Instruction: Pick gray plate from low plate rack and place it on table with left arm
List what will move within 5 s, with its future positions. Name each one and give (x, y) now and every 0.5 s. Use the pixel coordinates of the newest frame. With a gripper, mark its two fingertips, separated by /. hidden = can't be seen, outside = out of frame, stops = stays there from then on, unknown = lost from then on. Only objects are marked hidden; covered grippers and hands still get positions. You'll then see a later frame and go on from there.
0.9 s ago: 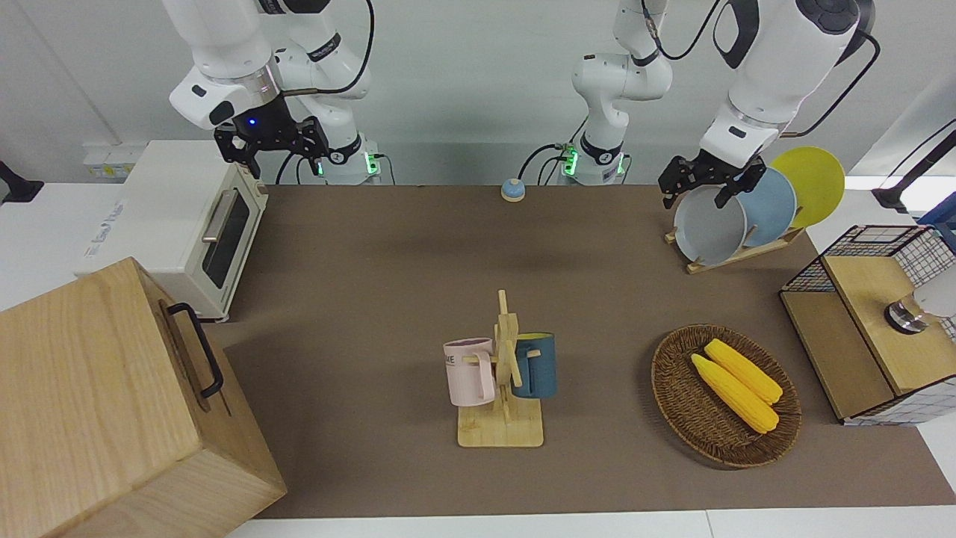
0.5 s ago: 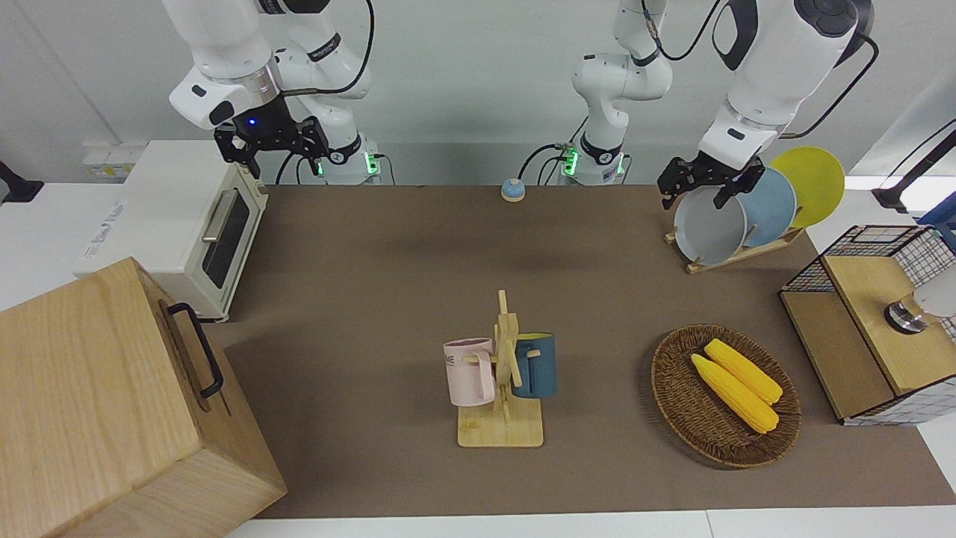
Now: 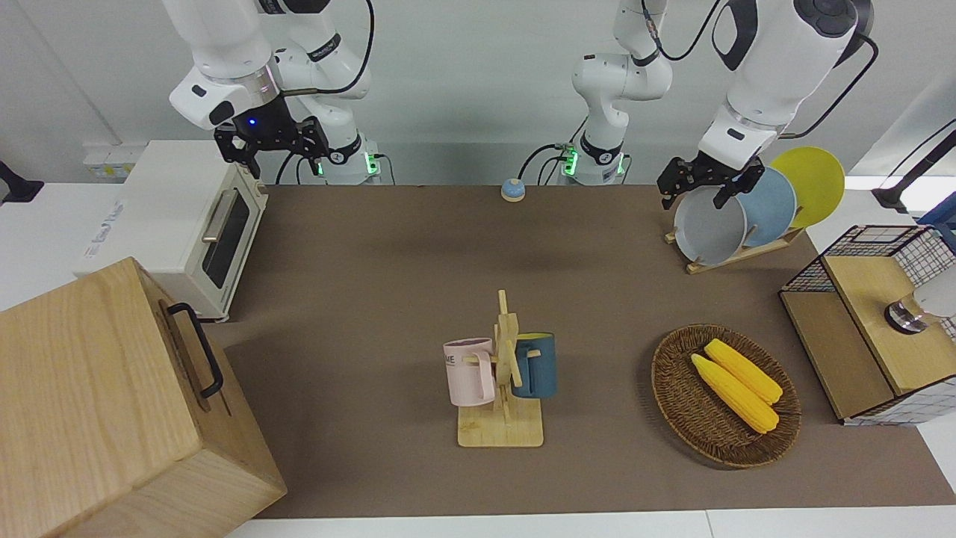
robot's left gripper: (669, 206)/(716, 205) (670, 199)/(716, 197) (667, 189)/(711, 187) (679, 186)/(721, 181) (714, 186)/(757, 175) (723, 198)/(763, 186) (720, 206)/(759, 194) (714, 212)/(752, 200) (722, 213)/(745, 206) (731, 210)/(737, 208) (741, 196)/(747, 194)

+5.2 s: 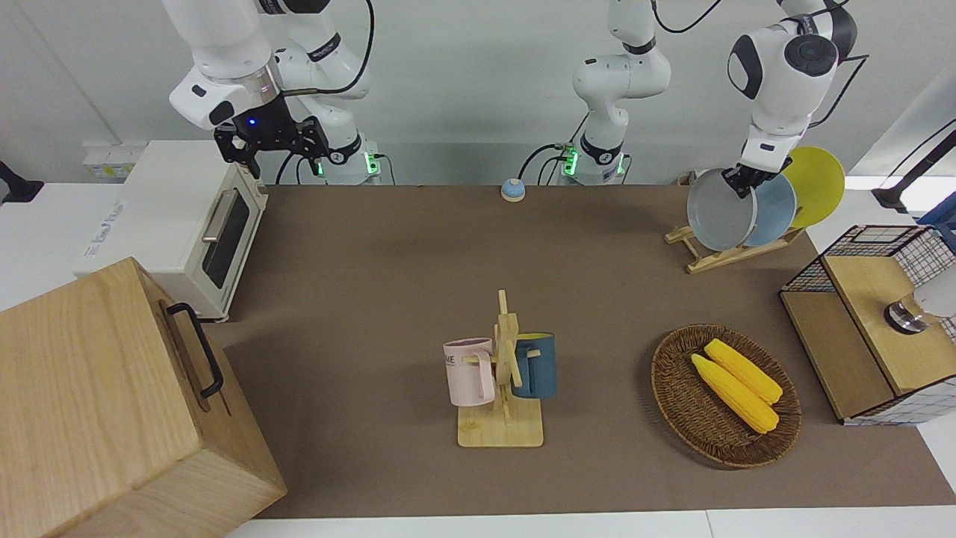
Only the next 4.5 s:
gray plate: (721, 209) (703, 198) (638, 211) (622, 223) (610, 232) (605, 238) (599, 244) (599, 252) stops
robot's left gripper: (748, 184)/(754, 182) (730, 183)/(736, 181) (669, 200)/(674, 201) (643, 217)/(647, 218) (628, 236)/(632, 237) (624, 240)/(629, 242) (621, 237)/(640, 245) (622, 236)/(645, 246) (644, 231)/(675, 238) (668, 198)/(707, 202)

